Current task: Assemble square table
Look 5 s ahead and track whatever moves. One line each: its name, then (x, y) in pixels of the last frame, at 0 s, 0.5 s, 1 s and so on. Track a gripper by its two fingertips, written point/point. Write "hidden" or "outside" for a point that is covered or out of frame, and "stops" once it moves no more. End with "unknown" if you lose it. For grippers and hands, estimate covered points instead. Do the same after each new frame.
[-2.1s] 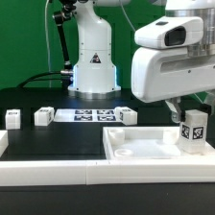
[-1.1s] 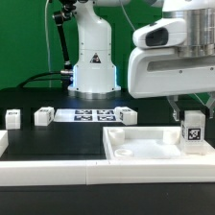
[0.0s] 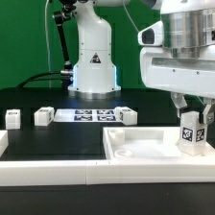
gripper: (188, 118)/(203, 122) (180, 118)/(212, 124) (176, 119)/outside (179, 121)/outside (182, 126)/(210, 118) (187, 124)/(205, 119) (189, 123)/(204, 121) (186, 123)/(205, 122) (186, 122)/(203, 124) (185, 122)/(207, 125) (180, 121)/outside

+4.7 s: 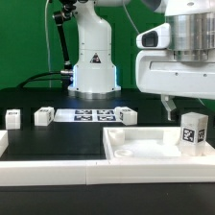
gripper: (179, 121)/outside (183, 122)/outside (183, 126)/outside (186, 128)/(213, 120) (188, 129)/(207, 121) (193, 127)/(203, 123) (188, 126)/(205, 124) (185, 126)/(204, 125) (183, 124)/(200, 125) (184, 123)/(200, 126) (177, 122)/outside

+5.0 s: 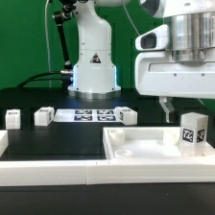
white tagged table leg: (193, 135) (193, 135) (193, 135) (193, 135) (193, 135) (193, 135) (192, 135) (184, 135) (179, 134) stops
white square tabletop: (154, 146) (154, 146) (154, 146) (154, 146) (154, 146) (154, 146) (153, 146) (147, 145) (143, 144) stops
gripper: (177, 122)/outside (176, 124)/outside (179, 126)/outside (180, 128)/(209, 121) (185, 127)/(202, 122) (186, 126)/(201, 124) (185, 125)/(203, 124) (177, 124)/(195, 126) (171, 124)/(189, 127) (160, 116)/(199, 118) (163, 115)/(202, 117)

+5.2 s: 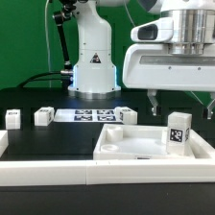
gripper: (163, 115)/(202, 117) (156, 113)/(193, 114) (155, 114)/(192, 114) (150, 112)/(184, 112) (144, 106)/(174, 105) (141, 107)/(166, 104) (137, 107)/(161, 104) (130, 110)/(153, 107) (128, 111)/(151, 106) (120, 113)/(143, 108) (119, 115)/(142, 110)

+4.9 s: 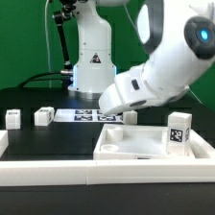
white tagged table leg: (179, 134) (179, 134) (186, 132) stops
white square tabletop: (143, 144) (143, 144) (148, 143) stops
white tagged table leg: (126, 116) (126, 116) hidden hidden hidden (116, 100) (111, 94) (106, 93) (104, 96) (101, 98) (102, 98)
gripper: (120, 114)/(143, 108) (118, 118)/(141, 113) (116, 121)/(139, 116) (122, 120)/(133, 118) (120, 113)/(131, 111) (113, 98)/(125, 96) (108, 97)/(120, 94) (103, 91)/(116, 88) (99, 83)/(113, 81) (92, 86)/(107, 85) (97, 83)/(112, 81)

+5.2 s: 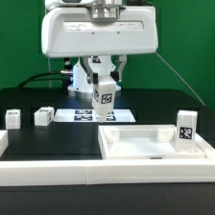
white tagged table leg: (104, 97) (108, 98) (107, 103) (106, 109) (109, 111) (114, 114) (120, 118) (120, 119) (121, 122) (121, 125) (120, 127)
gripper: (96, 83)/(111, 82) (100, 83)/(116, 81) (90, 84)/(107, 84) (95, 90)/(113, 90) (101, 92)/(118, 91) (111, 97)/(128, 96) (111, 99)/(128, 99) (112, 101)/(129, 100) (112, 105)/(129, 104) (113, 110)/(130, 109) (113, 111)/(130, 111)

